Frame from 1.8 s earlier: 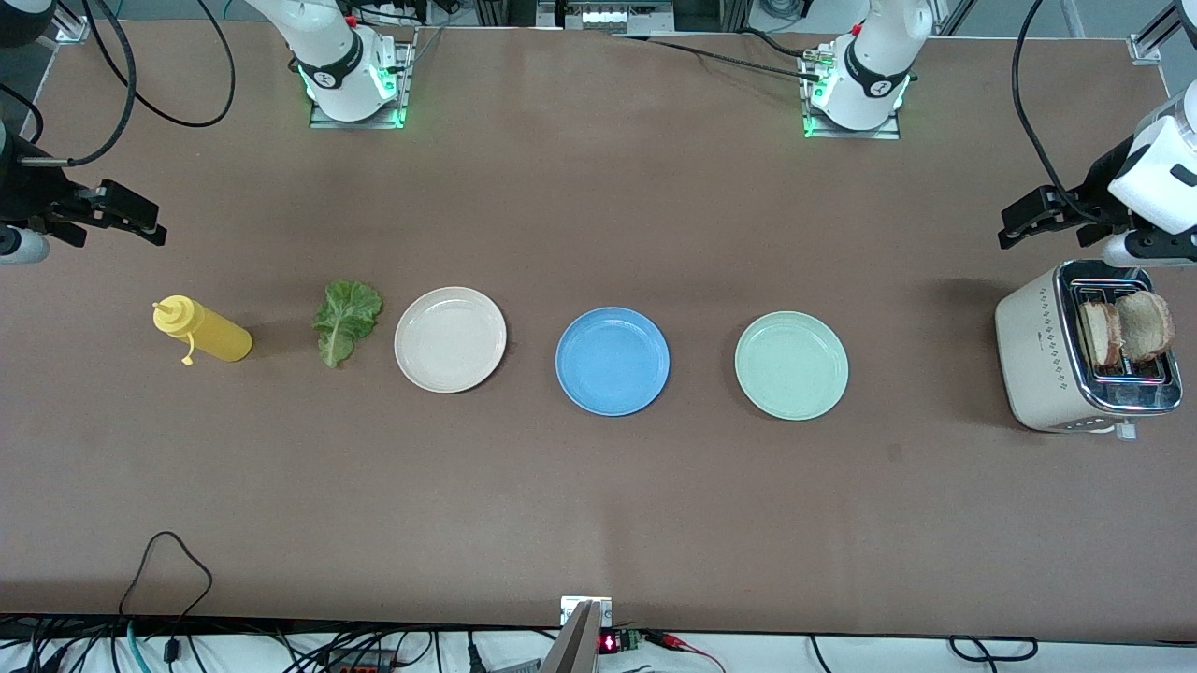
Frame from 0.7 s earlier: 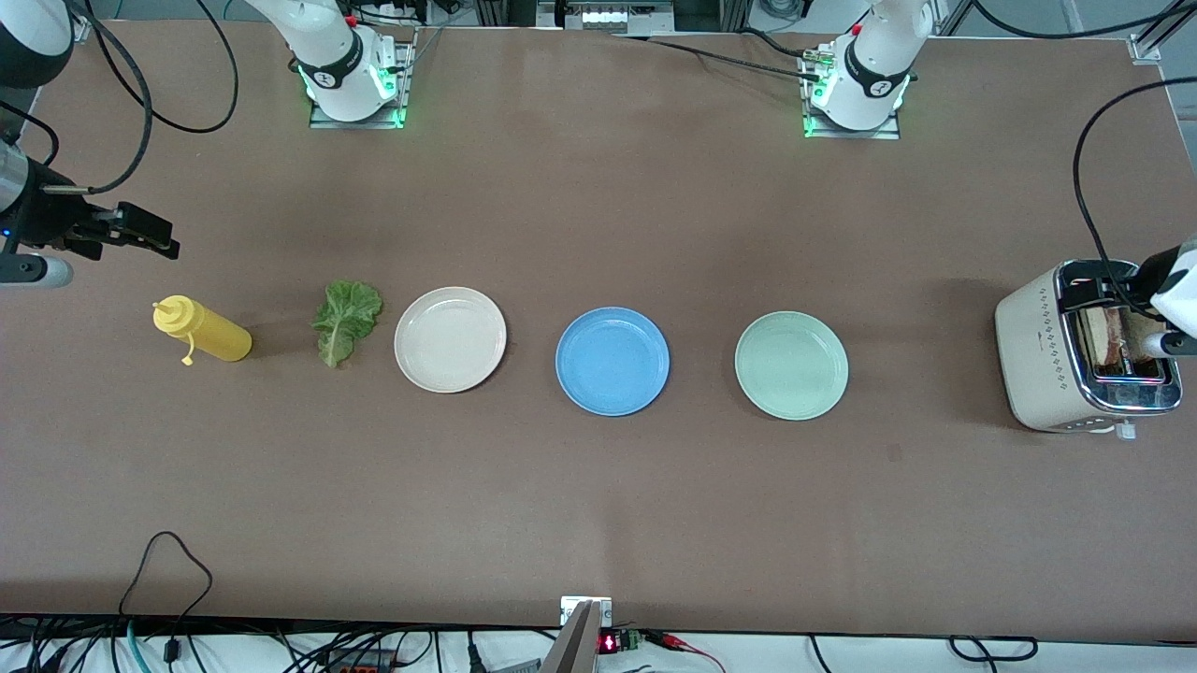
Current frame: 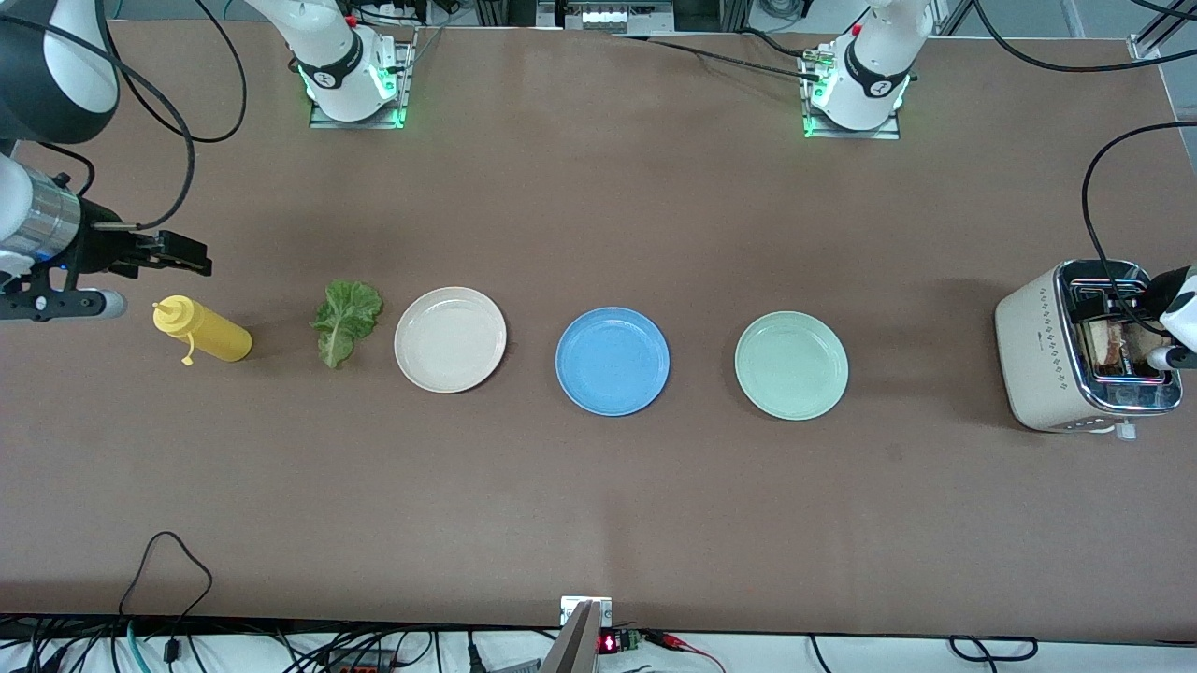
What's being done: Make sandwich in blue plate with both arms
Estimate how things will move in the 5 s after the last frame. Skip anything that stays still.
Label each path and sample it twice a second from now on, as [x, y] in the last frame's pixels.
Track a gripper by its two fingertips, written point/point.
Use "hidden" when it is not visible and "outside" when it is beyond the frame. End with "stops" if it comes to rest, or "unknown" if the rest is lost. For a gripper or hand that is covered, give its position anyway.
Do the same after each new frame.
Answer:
slice of bread: [1098, 335] [1099, 334] [1136, 325] [987, 307] [849, 324] [712, 341] [629, 347] [607, 346] [609, 355] [613, 361] [617, 363]
green lettuce leaf: [346, 320] [346, 320] [346, 320] [346, 320] [346, 319] [346, 318] [348, 316] [351, 315] [348, 319] [358, 321] [402, 318]
robot's left gripper: [1074, 318]/[1123, 318] [1089, 317]/[1099, 317] [1157, 301]/[1165, 301] [1002, 282]/[1009, 285] [758, 327]/[764, 329] [670, 325]/[675, 326] [631, 328]/[636, 330] [606, 324]/[611, 325] [599, 335]/[611, 338] [626, 361]/[665, 364] [706, 380]/[744, 378]
robot's right gripper: [138, 271]/[205, 269] [152, 278]/[218, 275] [211, 318]/[271, 313] [274, 331]/[327, 326] [294, 343]/[343, 338] [301, 349]/[350, 344] [308, 349]/[349, 345] [329, 349]/[333, 348] [328, 352]/[331, 352] [322, 355]/[324, 355] [367, 348]/[369, 348]

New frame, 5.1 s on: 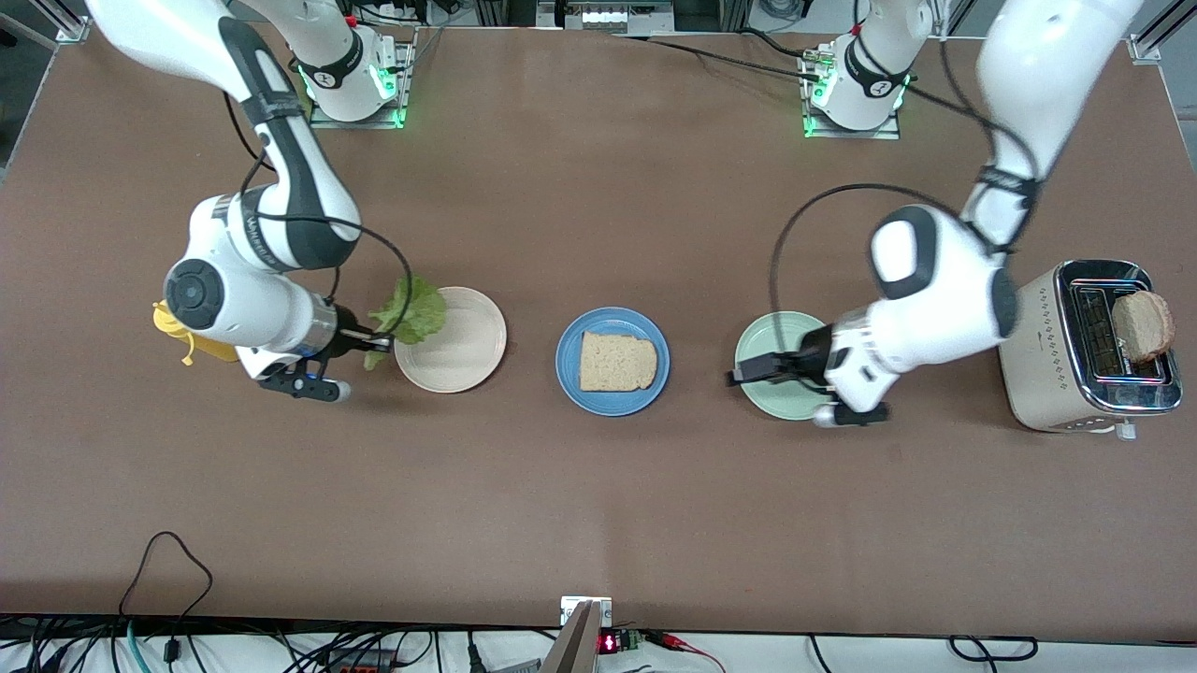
green lettuce leaf: [408, 318] [477, 329] [547, 341] [613, 351] stops
robot's left gripper: [728, 380]/[767, 379] [875, 365]/[933, 371] [970, 360]/[1041, 360] [1023, 314]/[1097, 306] [1004, 281]/[1078, 278] [1004, 273]/[1078, 271] [1001, 274]/[1075, 271] [1000, 273]/[1073, 271] [997, 275]/[1070, 273] [988, 289]/[1060, 287] [988, 294]/[1061, 293]
robot's right gripper: [379, 346]/[382, 347] [503, 333]/[505, 334] [562, 361]/[563, 362] [577, 364]/[578, 366] [567, 355]/[583, 378] [538, 348]/[567, 385] [433, 334]/[475, 365] [299, 297]/[356, 308] [136, 244]/[198, 227] [54, 270]/[100, 225] [90, 305]/[116, 254]

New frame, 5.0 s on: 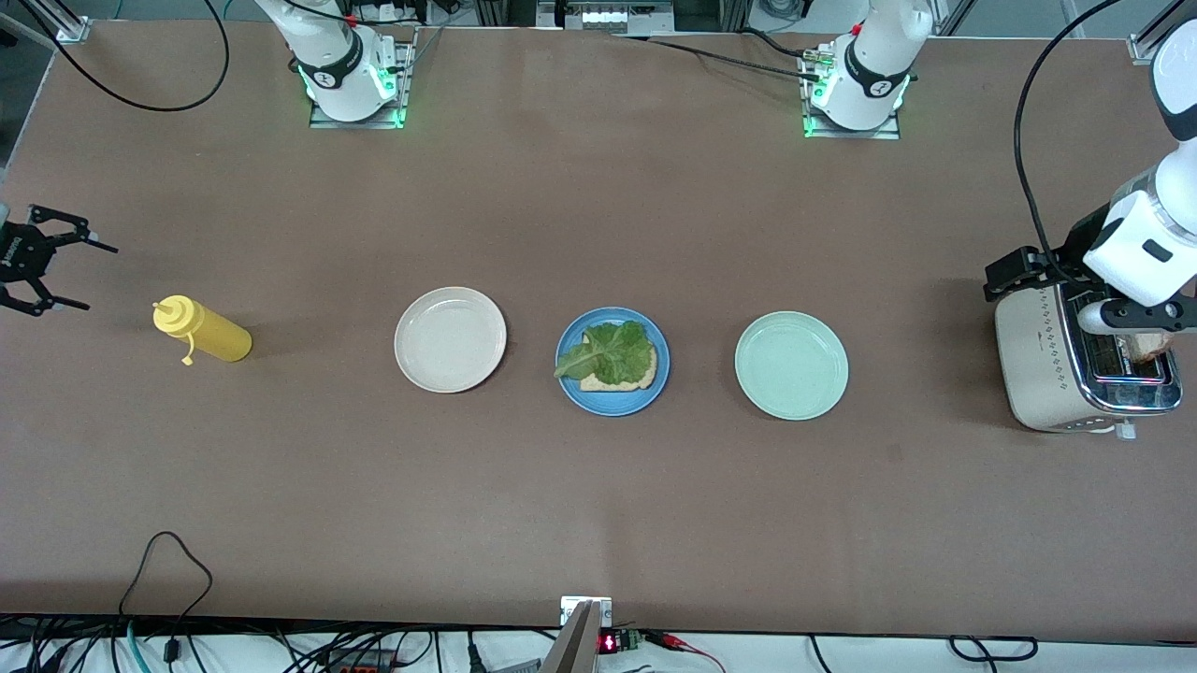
yellow mustard bottle: [204, 329] [204, 329] [204, 329] [204, 329] [205, 331] [210, 340] [238, 356] [320, 344] [394, 326] [464, 310] [498, 317]
robot's left gripper: [988, 294]/[1061, 293] [990, 295]/[1063, 294] [990, 295]/[1063, 294] [990, 295]/[1063, 294] [993, 300]/[1066, 299] [998, 301]/[1072, 299] [1036, 307]/[1107, 304] [1134, 321]/[1191, 326] [1140, 314]/[1195, 320] [1129, 317]/[1164, 322] [1145, 318]/[1153, 319]
robot's right gripper: [90, 305]/[115, 253] [135, 321]/[153, 270] [159, 341]/[176, 292] [184, 350]/[200, 301] [206, 354]/[219, 306] [233, 361]/[240, 329] [242, 386]/[248, 354] [314, 369]/[322, 338] [391, 348]/[401, 319] [469, 329]/[475, 302] [498, 338]/[503, 314]

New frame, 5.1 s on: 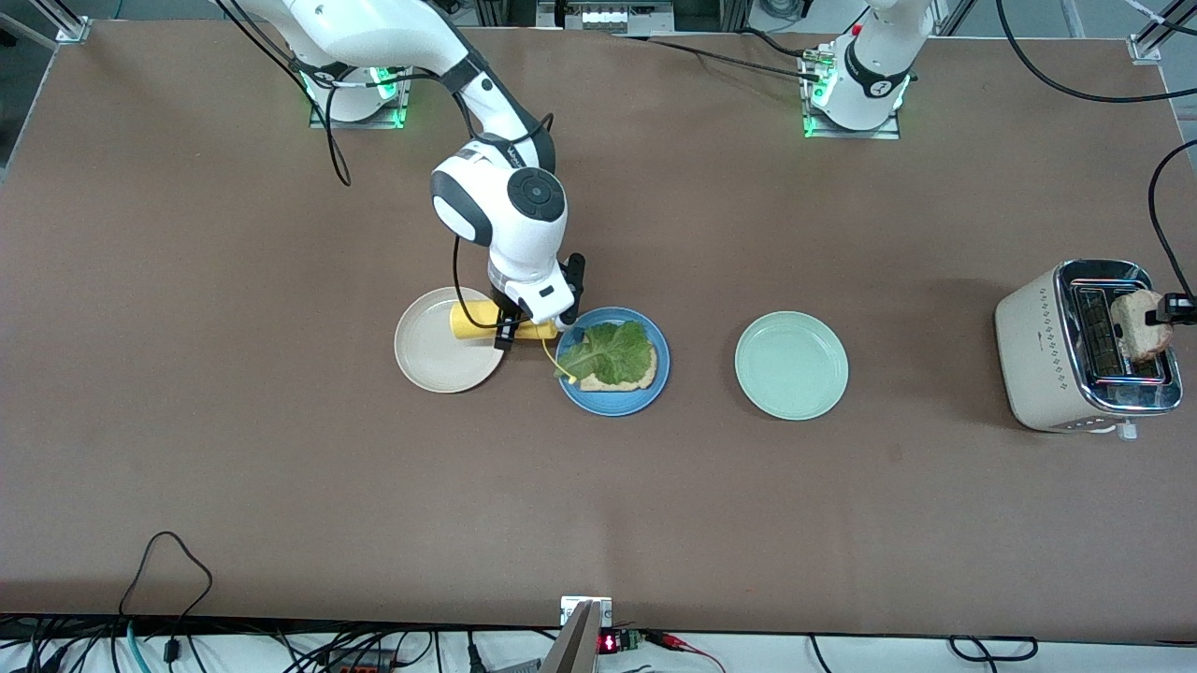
slice of bread: [1139, 325] [1153, 310] [931, 309] [700, 337] [629, 342] [594, 343] [590, 344] [604, 349] [621, 359] stops
yellow mustard bottle: [503, 322] [489, 335] [374, 334] [240, 312] [230, 312] [238, 316] [245, 318] [238, 322] [228, 327] stops
robot's left gripper: [1150, 319]/[1156, 320] [1192, 291]/outside [948, 300]/[954, 302] [698, 318]/[702, 319] [626, 323]/[631, 324] [605, 328]/[609, 329] [606, 331]/[612, 332] [618, 346]/[638, 347] [639, 364]/[678, 367] [726, 381]/[772, 391] [872, 392]/[933, 399]
robot's right gripper: [502, 342]/[507, 318] [488, 357]/[495, 333] [374, 359]/[385, 330] [237, 336]/[241, 305] [236, 327]/[240, 299] [263, 332]/[267, 306] [264, 336]/[269, 308] [229, 355]/[242, 307] [158, 359]/[176, 308] [72, 349]/[98, 292] [55, 303]/[102, 239]

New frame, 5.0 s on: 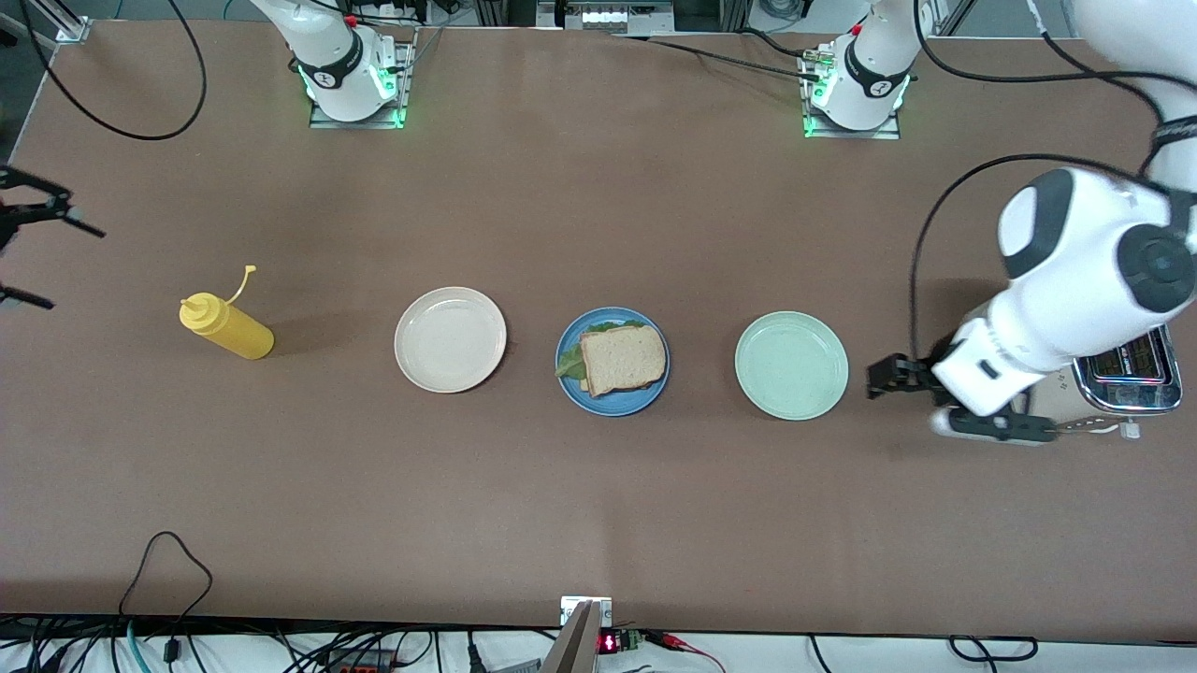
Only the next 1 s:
robot's left gripper: [870, 392]/[930, 399] [1017, 347]/[1091, 340] [1022, 273]/[1100, 270]
robot's right gripper: [54, 304]/[100, 239] [139, 268]/[209, 231] [133, 274]/[204, 258]

